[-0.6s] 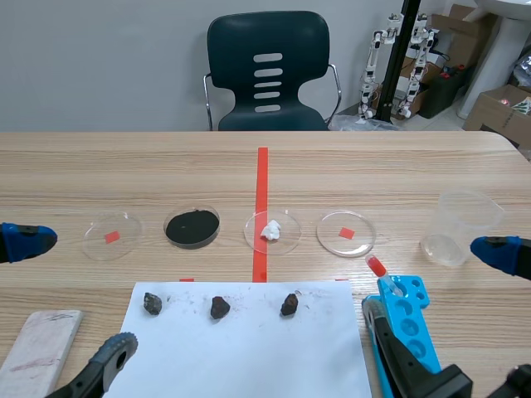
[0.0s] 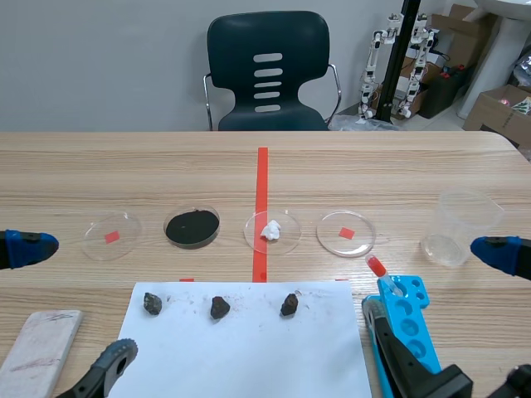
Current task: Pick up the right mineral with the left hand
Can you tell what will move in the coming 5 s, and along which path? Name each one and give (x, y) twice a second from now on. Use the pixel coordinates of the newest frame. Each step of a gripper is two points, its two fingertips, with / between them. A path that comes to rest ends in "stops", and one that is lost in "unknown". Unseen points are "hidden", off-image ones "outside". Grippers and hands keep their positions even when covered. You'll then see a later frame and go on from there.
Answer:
robot's left gripper: (45, 248)/(116, 334) (45, 248)/(116, 334) (43, 244)/(115, 325) (125, 260)/(190, 317) (176, 224)/(251, 259) (227, 246)/(293, 279) (248, 264)/(313, 293) (249, 280)/(301, 304) (261, 291)/(293, 305) (276, 287)/(302, 298) (278, 288)/(300, 297)

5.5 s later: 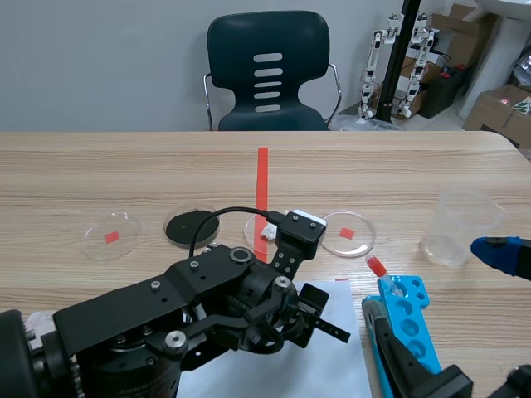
dark brown mineral: hidden hidden hidden hidden (179, 240) (139, 287) (110, 292) stops
robot's left gripper: (279, 294)/(297, 302) (279, 296)/(297, 304) (284, 297)/(293, 300) (254, 254)/(263, 257) (169, 235)/(179, 239) (134, 279)/(145, 287) (105, 285)/(117, 294) stops

